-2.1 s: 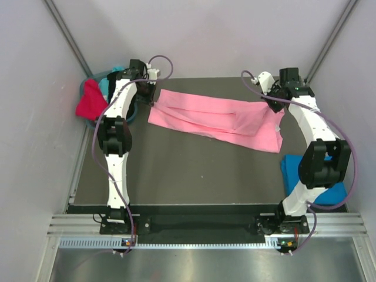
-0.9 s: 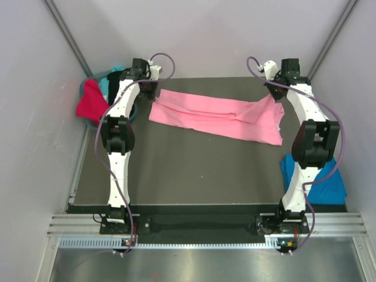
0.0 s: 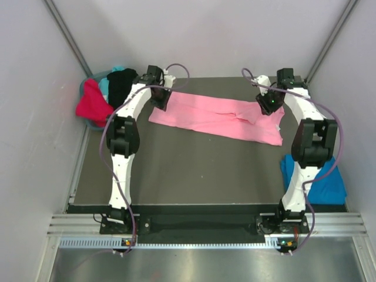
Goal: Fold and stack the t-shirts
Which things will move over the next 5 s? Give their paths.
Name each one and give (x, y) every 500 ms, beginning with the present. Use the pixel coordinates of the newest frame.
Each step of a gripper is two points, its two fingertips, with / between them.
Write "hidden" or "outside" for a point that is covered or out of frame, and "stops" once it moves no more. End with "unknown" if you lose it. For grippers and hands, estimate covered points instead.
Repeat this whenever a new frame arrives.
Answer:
pink t-shirt: (219, 118) (219, 118) (219, 118) (219, 118) (219, 118) (219, 118) (219, 118) (219, 118) (220, 119) (211, 130) (208, 134)
robot's left gripper: (162, 109)/(165, 111) (159, 117)/(162, 118) (159, 117)/(162, 118) (159, 117)/(162, 118) (158, 116)/(162, 118) (152, 106)/(158, 115) (153, 115)/(155, 124) (154, 117)/(155, 125) (154, 123)/(154, 123) (148, 161)/(148, 161) (154, 173)/(154, 173)
robot's right gripper: (263, 114)/(268, 110) (251, 123)/(255, 119) (251, 124)/(254, 121) (252, 120)/(253, 119) (237, 95)/(240, 91) (248, 96)/(253, 91) (253, 102)/(258, 97) (257, 105)/(263, 100) (259, 104)/(265, 99) (269, 113)/(275, 110) (261, 116)/(267, 114)

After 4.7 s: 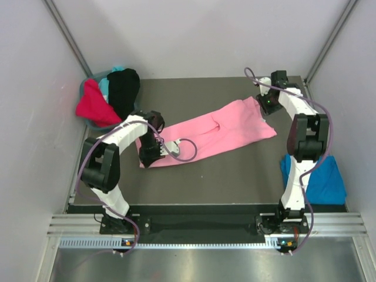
robot's left gripper: (147, 168)/(147, 168) (156, 175)/(156, 175) (156, 176)/(156, 176) (156, 178)/(156, 178) (157, 178)/(157, 178) (157, 179)/(157, 179) (165, 181)/(165, 181) (184, 191)/(184, 191) (202, 195)/(202, 195) (214, 197)/(214, 197) (226, 184)/(226, 189)
robot's right gripper: (265, 116)/(270, 113) (260, 116)/(265, 113) (260, 118)/(261, 118) (258, 112)/(258, 112) (256, 112)/(259, 110) (255, 113)/(255, 113) (253, 102)/(253, 102) (240, 91)/(240, 91) (229, 85)/(229, 85) (225, 82)/(225, 82) (226, 77)/(236, 70)

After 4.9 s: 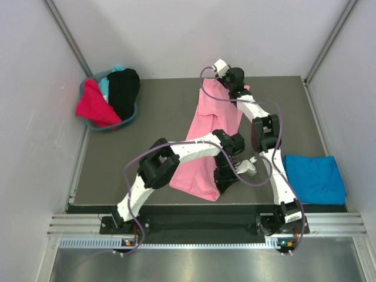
pink t-shirt: (210, 139) (210, 139) (210, 139) (210, 139) (210, 139) (210, 139) (210, 139) (211, 135) (213, 130) (214, 125) (215, 122)
robot's left gripper: (222, 191)/(222, 195) (203, 129)/(207, 135) (171, 150)/(177, 148) (166, 177)/(172, 173) (168, 180)/(174, 176) (169, 183)/(175, 180) (171, 184)/(175, 182) (174, 183)/(174, 183) (177, 161)/(177, 161) (183, 144)/(183, 144) (188, 129)/(188, 129)
robot's right gripper: (224, 78)/(229, 74) (242, 57)/(258, 53) (223, 152)/(233, 154) (221, 196)/(230, 199) (218, 194)/(227, 197) (216, 193)/(221, 195) (216, 196)/(219, 197) (216, 193)/(216, 193) (221, 184)/(221, 184) (227, 164)/(227, 164) (230, 145)/(230, 145)

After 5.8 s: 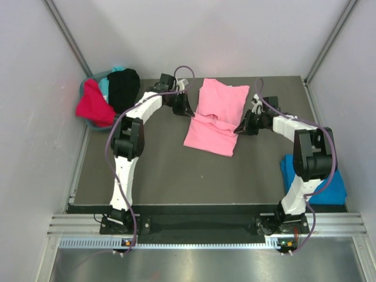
pink t-shirt: (217, 117) (217, 117) (217, 117) (217, 117) (217, 117) (217, 117) (218, 112) (220, 112) (220, 117) (221, 114) (222, 109)
robot's left gripper: (194, 116)/(194, 116) (183, 115)/(191, 113) (177, 140)/(184, 136) (184, 146)/(190, 142) (186, 147)/(190, 144) (189, 146)/(189, 146) (188, 138)/(188, 138) (193, 130)/(193, 130) (192, 137)/(192, 137) (198, 115)/(198, 115) (202, 99)/(202, 99)
robot's right gripper: (235, 132)/(235, 132) (234, 131)/(241, 134) (232, 153)/(239, 159) (227, 153)/(233, 159) (227, 152)/(231, 157) (229, 154)/(229, 155) (233, 142)/(233, 143) (238, 136)/(238, 136) (240, 147)/(240, 147) (245, 120)/(245, 120) (246, 99)/(246, 99)

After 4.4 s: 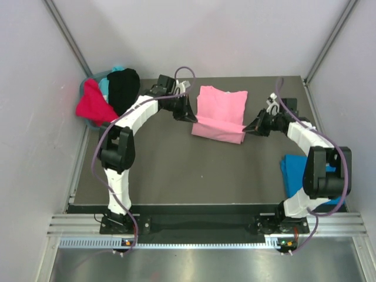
pink t-shirt: (221, 115) (222, 110) (222, 106) (222, 106) (222, 106) (222, 106) (222, 106) (220, 106) (225, 110) (235, 119) (253, 145)
robot's left gripper: (197, 121)/(197, 121) (202, 101)/(202, 101) (202, 88)/(202, 88) (187, 83)/(201, 82) (199, 97)/(209, 96) (208, 116)/(217, 114) (208, 115)/(217, 113) (206, 114)/(215, 111) (201, 110)/(211, 108) (171, 89)/(186, 91) (167, 97)/(183, 99)
robot's right gripper: (244, 130)/(244, 130) (247, 102)/(247, 102) (245, 89)/(245, 89) (242, 87)/(251, 92) (244, 100)/(252, 106) (241, 101)/(248, 108) (236, 100)/(242, 107) (230, 103)/(234, 108) (228, 108)/(229, 109) (244, 117)/(245, 118) (259, 138)/(260, 138)

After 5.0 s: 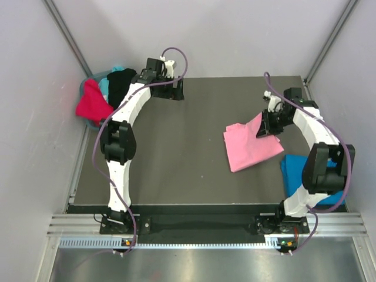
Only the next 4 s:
pink t-shirt: (251, 144) (271, 157) (285, 173) (300, 180) (304, 176) (308, 175) (310, 176) (313, 178) (316, 180)
robot's left gripper: (167, 97)/(183, 99) (168, 98)/(184, 100) (171, 98)/(186, 98) (175, 98)/(190, 99) (177, 99)/(193, 100) (180, 99)/(195, 100) (182, 100)/(197, 101) (184, 102)/(200, 104) (177, 97)/(194, 100)
robot's right gripper: (258, 137)/(259, 137) (275, 151)/(277, 150) (291, 167)/(293, 166) (309, 178)/(311, 178) (313, 170)/(315, 170) (318, 168)/(320, 168) (325, 172)/(327, 173) (332, 174)/(335, 175) (330, 148)/(359, 147)

